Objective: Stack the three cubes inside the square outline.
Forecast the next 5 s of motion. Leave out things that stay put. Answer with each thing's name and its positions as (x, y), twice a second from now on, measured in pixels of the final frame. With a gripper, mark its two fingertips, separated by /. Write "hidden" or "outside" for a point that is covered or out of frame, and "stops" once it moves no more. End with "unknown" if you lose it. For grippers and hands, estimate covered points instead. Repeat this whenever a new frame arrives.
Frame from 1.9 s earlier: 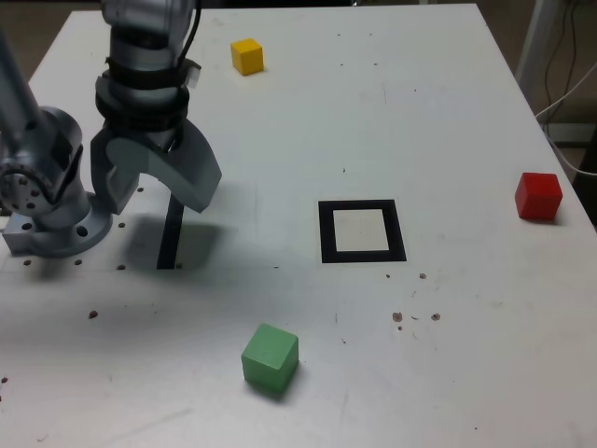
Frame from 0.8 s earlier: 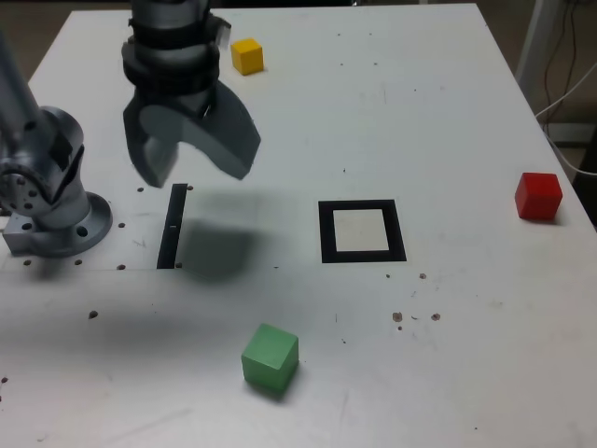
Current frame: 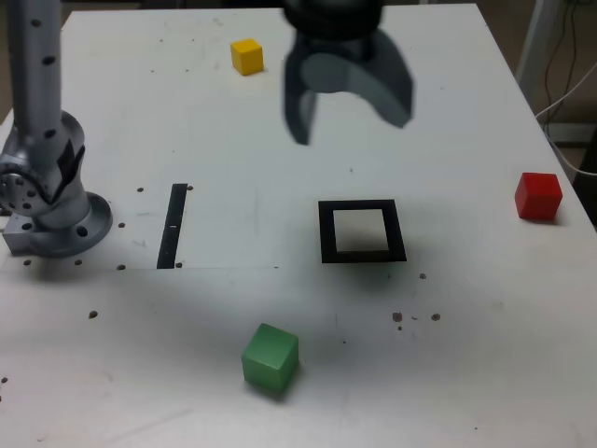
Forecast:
gripper: (399, 144)/(309, 129) (492, 157)/(400, 138) outside/(498, 146) (580, 186)/(490, 171) (574, 197)/(488, 179) (588, 199)/(502, 181) (577, 219)/(495, 199) (573, 219)/(496, 200) (573, 218)/(499, 202) (574, 220)/(501, 204) (554, 220)/(498, 206)

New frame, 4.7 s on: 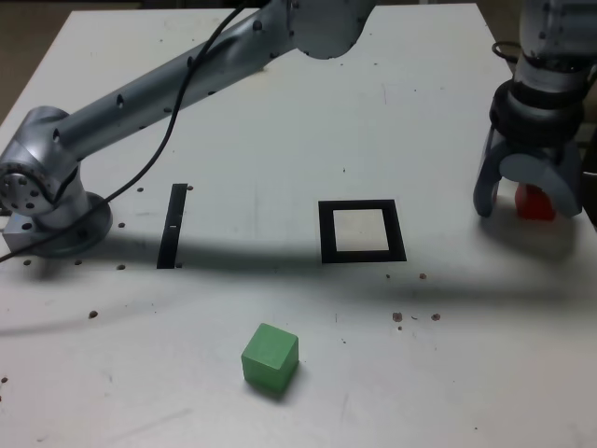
red cube: (536, 197) (526, 192) (515, 187) (479, 170) (434, 156) (395, 179) (355, 203) (355, 210) (355, 218) (359, 219) (363, 217)
gripper: (568, 222)/(498, 206) (544, 218)/(497, 206) (530, 209)/(500, 201) (504, 190)/(484, 184) (442, 176)/(419, 171) (364, 212)/(342, 210) (364, 225)/(342, 223) (361, 240)/(340, 239) (370, 241)/(343, 240) (415, 238)/(341, 234) (428, 206)/(341, 202)

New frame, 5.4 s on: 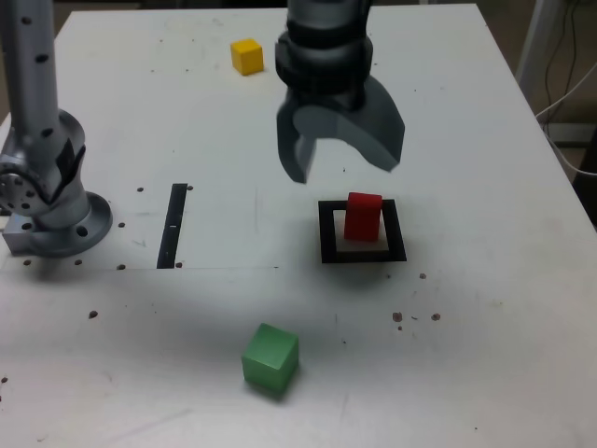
yellow cube: (247, 56) (247, 56) (247, 56) (247, 56) (247, 56) (247, 56) (248, 56) (250, 55) (252, 45) (283, 50) (321, 82)
gripper: (395, 181)/(309, 167) (351, 96)/(272, 78) (329, 26)/(258, 20) (308, 10)/(245, 9) (276, 20)/(222, 22) (268, 45)/(221, 45) (266, 60)/(228, 61) (261, 70)/(237, 71) (257, 62)/(238, 63) (292, 63)/(271, 62) (344, 100)/(319, 96)

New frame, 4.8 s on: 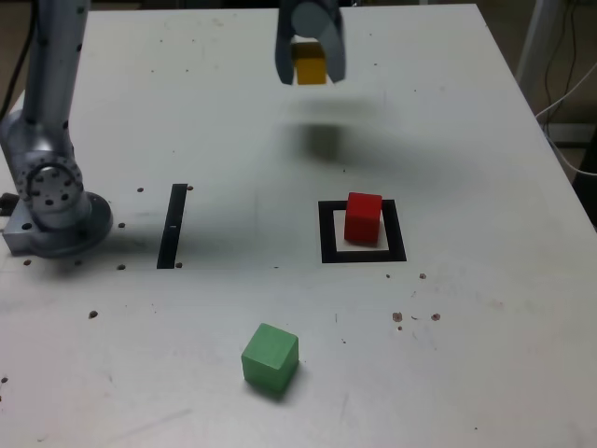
yellow cube: (310, 63) (339, 109) (348, 144) (352, 161) (357, 175) (364, 185) (365, 189) (368, 193) stops
gripper: (322, 81)/(299, 78) (351, 131)/(325, 125) (361, 166)/(333, 159) (364, 192)/(337, 184) (368, 198)/(340, 191) (374, 206)/(346, 199) (388, 214)/(347, 203) (421, 226)/(340, 202) (402, 188)/(317, 163) (344, 214)/(252, 179) (318, 276)/(225, 232)

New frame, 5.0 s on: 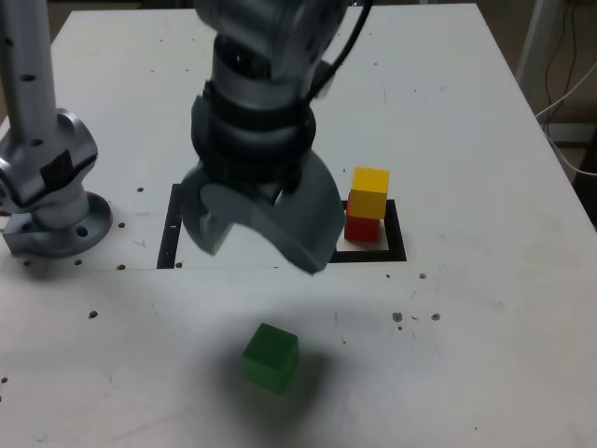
green cube: (271, 357) (271, 357) (271, 357) (271, 357) (271, 357) (271, 353) (274, 265) (310, 187) (345, 152) (361, 154) (365, 159)
gripper: (318, 276)/(225, 232) (307, 336)/(214, 292) (307, 361)/(214, 326) (296, 391)/(221, 361) (292, 381)/(248, 365) (270, 360)/(257, 355) (277, 275)/(263, 271) (313, 173)/(299, 168) (357, 168)/(342, 163) (364, 167)/(348, 162) (385, 181)/(354, 170)

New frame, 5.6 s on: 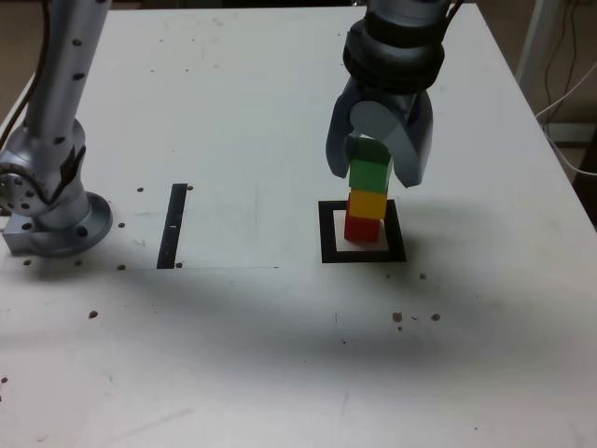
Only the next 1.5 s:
gripper: (434, 191)/(351, 163) (419, 165)/(331, 140) (343, 132)/(252, 111) (250, 163)/(166, 134)

